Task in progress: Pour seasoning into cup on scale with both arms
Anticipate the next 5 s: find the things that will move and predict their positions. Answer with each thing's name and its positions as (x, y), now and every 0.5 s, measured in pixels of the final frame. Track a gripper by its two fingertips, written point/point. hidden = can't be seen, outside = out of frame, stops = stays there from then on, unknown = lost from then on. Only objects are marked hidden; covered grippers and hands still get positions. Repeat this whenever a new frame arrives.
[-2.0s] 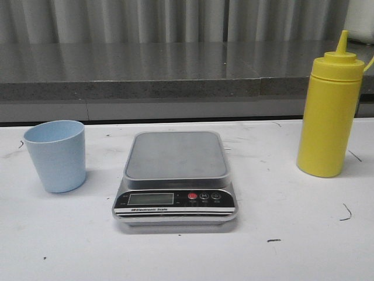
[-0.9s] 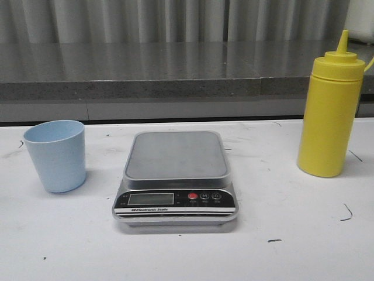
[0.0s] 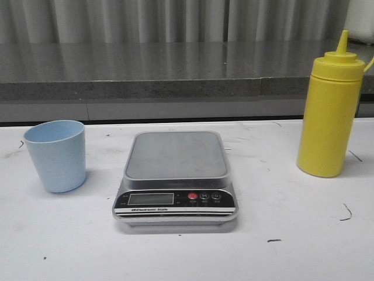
light blue plastic cup: (57, 156) (57, 156) (57, 156) (57, 156) (57, 156) (57, 156) (75, 120) (144, 88) (170, 118) (171, 122) (171, 122)
robot's left gripper: outside outside outside outside (13, 119)/(43, 121) (29, 141)/(45, 142) (43, 122)/(44, 122) (129, 51)/(131, 52) (151, 106)/(152, 106) (146, 104)/(164, 106) (109, 13)/(132, 12)

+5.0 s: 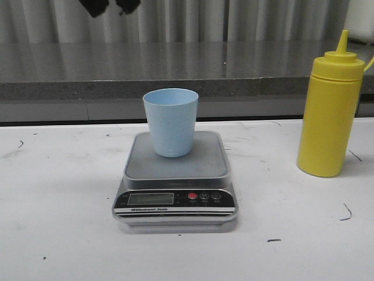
yellow squeeze bottle: (330, 112) (330, 112) (330, 112) (330, 112) (330, 112) (330, 112) (330, 112) (329, 111) (326, 109) (322, 77) (305, 34)
robot's left gripper: (104, 7)/(127, 6) outside outside stops
robot's right gripper: outside outside outside outside outside outside (343, 128)/outside (314, 130)/(355, 130) (296, 119)/(333, 120) (295, 107)/(327, 106) (298, 47)/(324, 28)

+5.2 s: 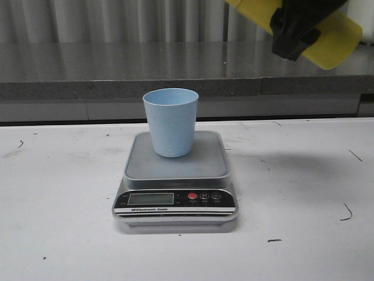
yellow squeeze bottle: (295, 20) (269, 37) (260, 43) (257, 47) (301, 48) (346, 49) (369, 55) (353, 75) (338, 95) (335, 107) (340, 109)
robot's right gripper: (283, 43)/(301, 14) (274, 61)/(273, 27) (263, 54)/(247, 24) (265, 62)/(259, 28) (264, 47)/(283, 15) (325, 26)/(358, 9) (353, 60)/outside (328, 88)/(357, 83) (311, 110)/(338, 107) (310, 119)/(336, 115) (305, 116)/(338, 112)

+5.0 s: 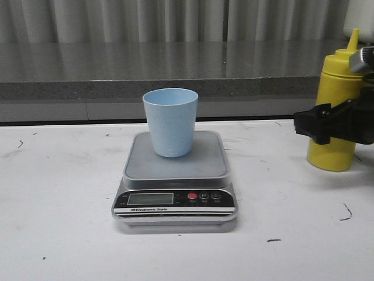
robot's right gripper: (305, 116)/(339, 112) (334, 123)/outside outside outside outside stops

